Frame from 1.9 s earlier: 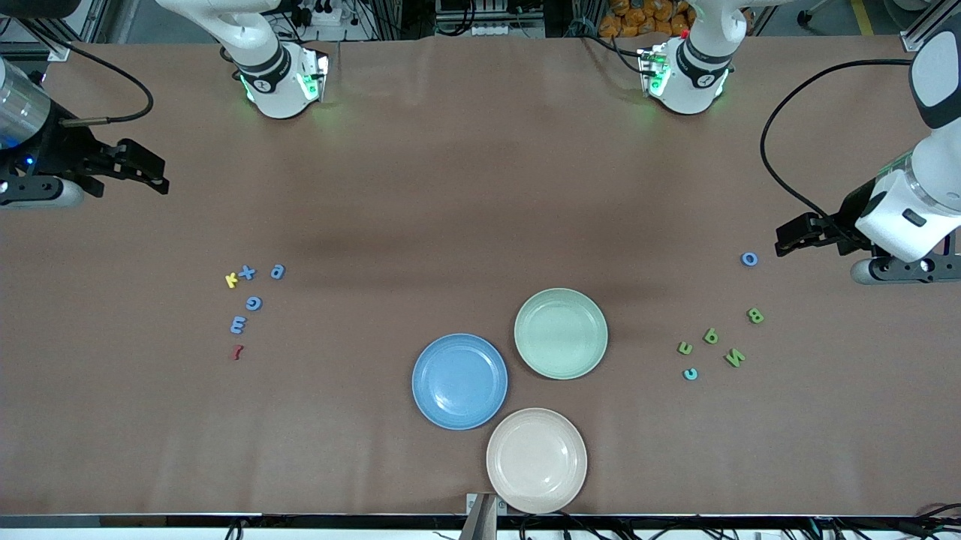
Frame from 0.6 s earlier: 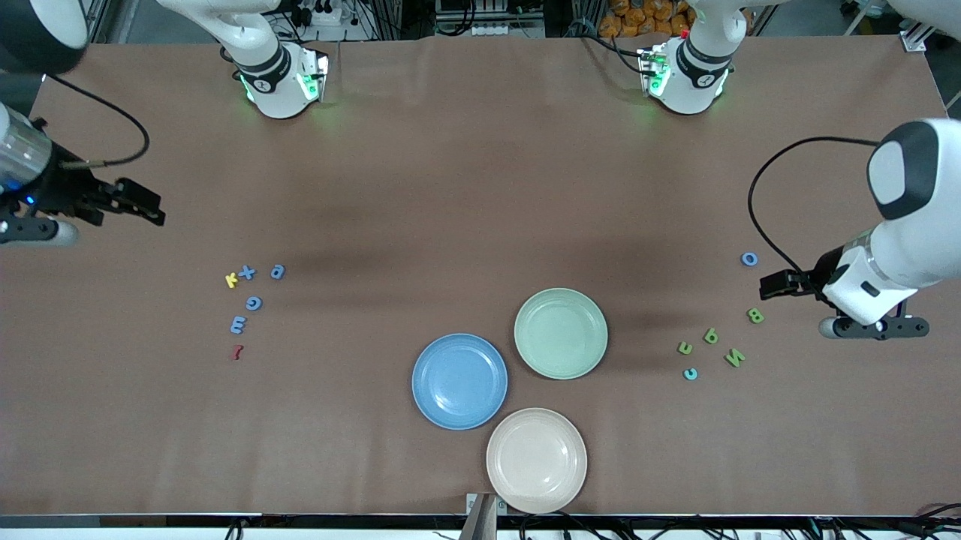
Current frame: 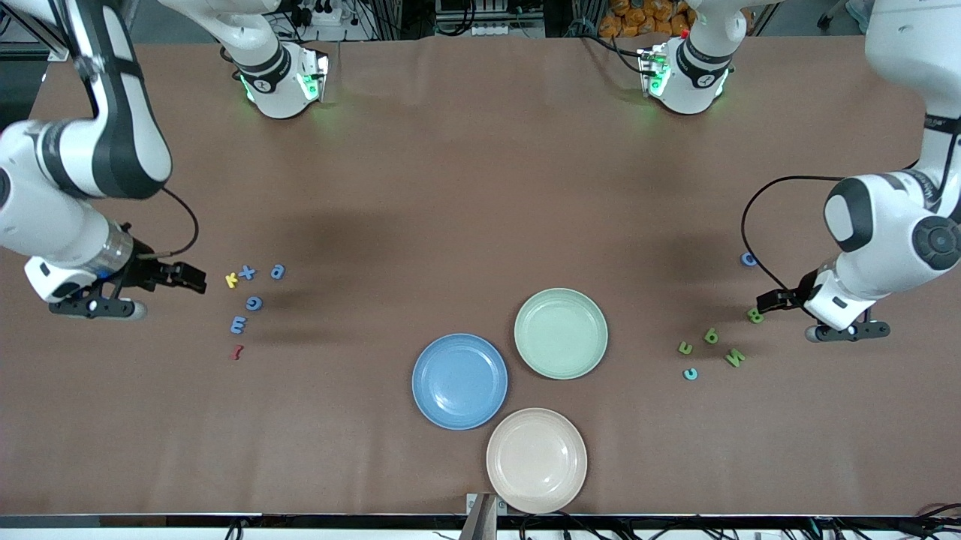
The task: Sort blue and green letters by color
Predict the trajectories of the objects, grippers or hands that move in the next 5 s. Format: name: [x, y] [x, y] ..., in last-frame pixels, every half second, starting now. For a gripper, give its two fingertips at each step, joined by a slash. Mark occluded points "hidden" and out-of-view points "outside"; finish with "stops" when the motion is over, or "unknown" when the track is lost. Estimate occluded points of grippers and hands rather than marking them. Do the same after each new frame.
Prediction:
green letter B: [755, 315] hidden [755, 315] [755, 315] [755, 315] [749, 315] [713, 318] [678, 320] [624, 320] [586, 330] [578, 340]
robot's left gripper: [762, 311]/[803, 308] [741, 323]/[778, 318] [736, 321]/[773, 317] [741, 316]/[775, 311] [746, 315]/[769, 311] [752, 316]/[765, 315] [748, 321]/[758, 320] [697, 323]/[709, 322] [603, 316]/[614, 314] [579, 330]/[591, 326] [583, 340]/[620, 330]
robot's right gripper: [156, 286]/[202, 288] [163, 308]/[205, 312] [188, 324]/[226, 332] [218, 325]/[253, 335] [225, 321]/[259, 331] [234, 326]/[251, 331] [236, 326]/[246, 329] [266, 336]/[276, 339] [313, 336]/[322, 342] [370, 336]/[378, 344] [413, 352]/[419, 361]

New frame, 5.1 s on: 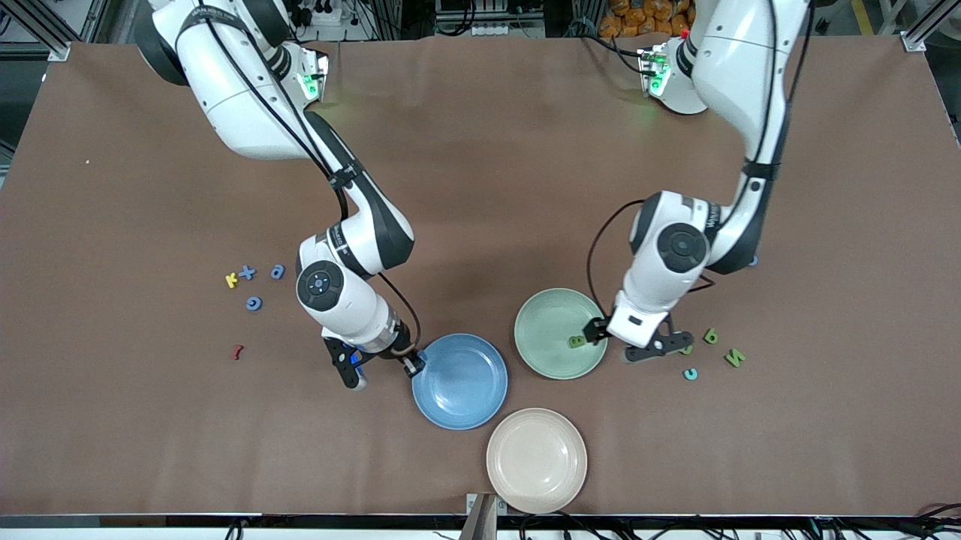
robot's left gripper: [595, 341]/[635, 330] [694, 352]/[733, 338] [723, 356]/[761, 342] [720, 361]/[757, 349] [716, 365]/[753, 353] [728, 365]/[744, 359] [731, 365]/[744, 361] [727, 371]/[740, 367] [673, 360]/[687, 356] [592, 335]/[606, 330] [568, 328]/[590, 320]
robot's right gripper: [416, 356]/[422, 366] [431, 376]/[438, 393] [398, 345]/[424, 375] [357, 335]/[388, 359] [309, 310]/[345, 328] [254, 301]/[290, 310] [218, 303]/[255, 307] [226, 299]/[263, 303] [231, 298]/[268, 301] [241, 301]/[262, 302] [244, 304]/[258, 305]

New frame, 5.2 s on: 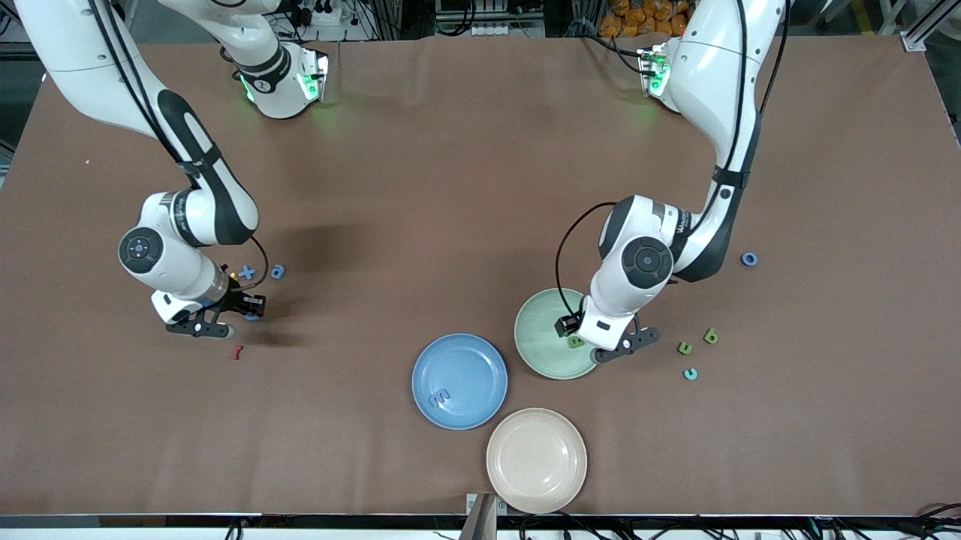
blue letter G: [252, 312] [287, 322] hidden hidden hidden [441, 374] stops
robot's left gripper: [566, 332]/[597, 319] [615, 345]/[657, 342] [664, 337]/[704, 354] [659, 335]/[696, 355] [662, 335]/[700, 354] [662, 336]/[698, 354] [674, 345]/[687, 351] [677, 345]/[688, 350] [668, 347]/[680, 349] [601, 328]/[613, 328] [575, 322]/[591, 322]
robot's right gripper: [248, 311]/[261, 313] [287, 322]/[301, 325] [344, 337]/[356, 344] [407, 346]/[417, 356] [433, 356]/[446, 372] [397, 341]/[427, 364] [363, 329]/[397, 347] [311, 298]/[346, 311] [284, 275]/[320, 285] [267, 268]/[303, 276] [253, 265]/[287, 273]

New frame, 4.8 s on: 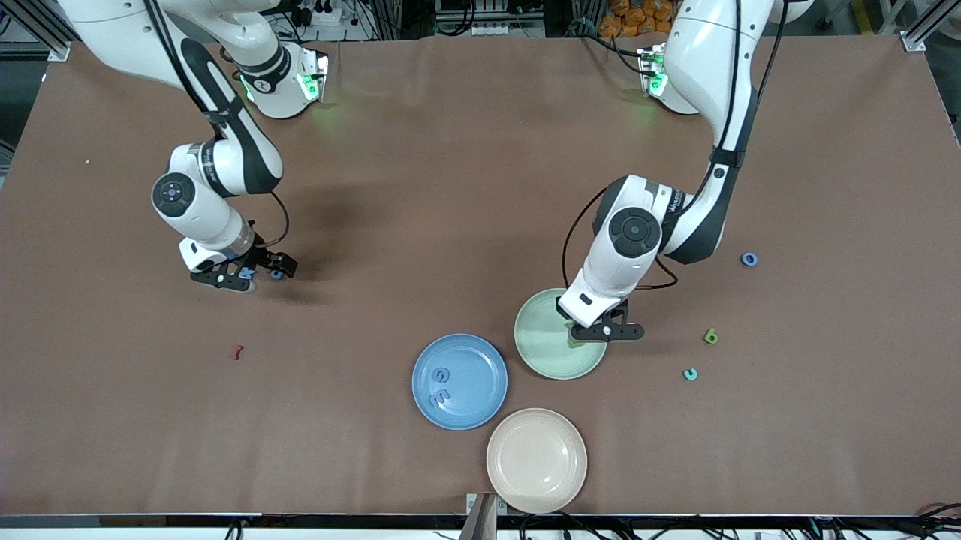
small blue looped letter: [278, 272] [278, 272] [278, 272] hidden hidden hidden hidden hidden hidden hidden [432, 366]
robot's left gripper: [576, 320]/[587, 320] [576, 328]/[610, 326] [620, 341]/[664, 346] [685, 336]/[726, 355] [694, 329]/[731, 352] [690, 328]/[726, 351] [694, 332]/[720, 348] [699, 338]/[710, 344] [692, 339]/[703, 345] [664, 343]/[676, 347] [609, 331]/[621, 333]
robot's right gripper: [256, 266]/[291, 273] [253, 265]/[286, 273] [260, 265]/[293, 276] [269, 267]/[293, 275] [276, 271]/[286, 275] [280, 281]/[290, 284] [313, 304]/[322, 309] [359, 331]/[367, 338] [409, 347]/[415, 357] [433, 357]/[441, 373] [413, 344]/[436, 374]

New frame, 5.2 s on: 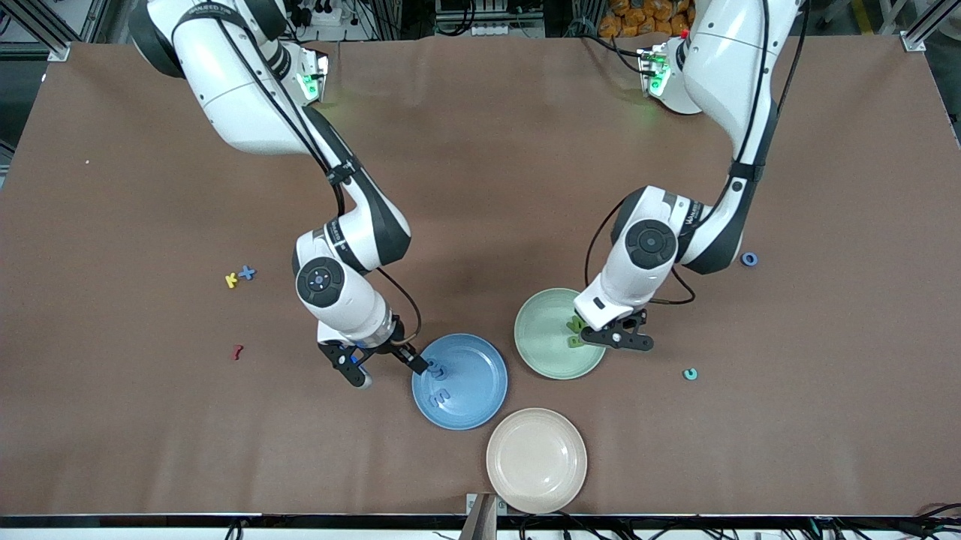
robot's left gripper: [593, 325]/[605, 327] [569, 316]/[582, 317] [567, 321]/[608, 323] [642, 347]/[685, 349] [720, 361]/[762, 356] [783, 352]/[829, 344] [806, 314]/[860, 309] [834, 246]/[895, 242] [838, 202]/[904, 200] [813, 195]/[879, 197] [814, 194]/[880, 196]
robot's right gripper: [392, 339]/[421, 365] [341, 325]/[374, 343] [281, 296]/[315, 307] [242, 281]/[276, 291] [242, 268]/[275, 278] [239, 264]/[271, 275] [241, 270]/[253, 274] [236, 273]/[248, 276] [256, 287]/[268, 292] [308, 312]/[319, 319] [386, 330]/[394, 340]

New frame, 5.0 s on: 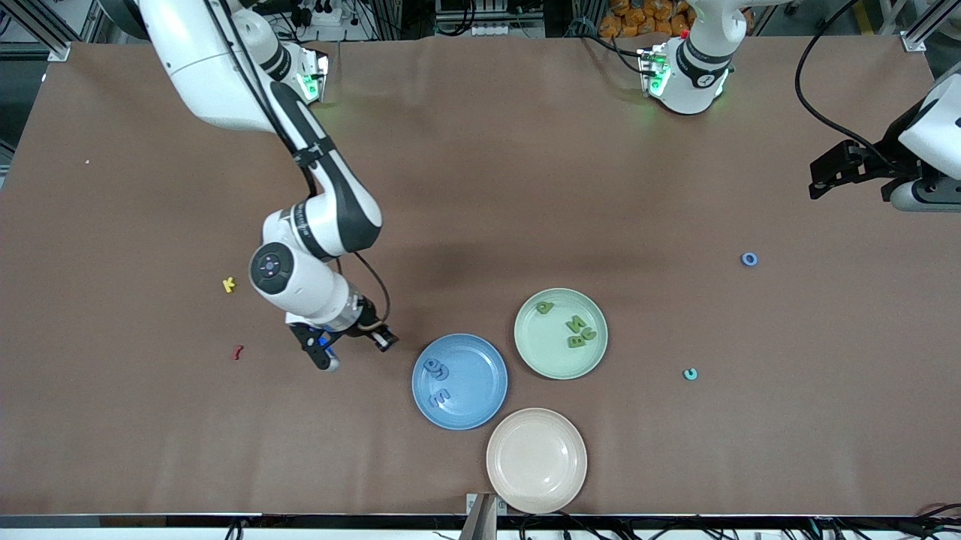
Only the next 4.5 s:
robot's left gripper: [814, 194]/[880, 196] [814, 195]/[879, 196] [813, 199]/[877, 200] [815, 201]/[878, 202] [814, 203]/[877, 204] [812, 208]/[875, 209] stops
robot's right gripper: [385, 330]/[394, 340] [428, 347]/[434, 359] [444, 355]/[454, 379] [424, 353]/[442, 386] [391, 357]/[415, 386] [332, 345]/[365, 363] [268, 308]/[307, 317] [218, 270]/[261, 274] [206, 247]/[254, 249] [160, 233]/[212, 230]

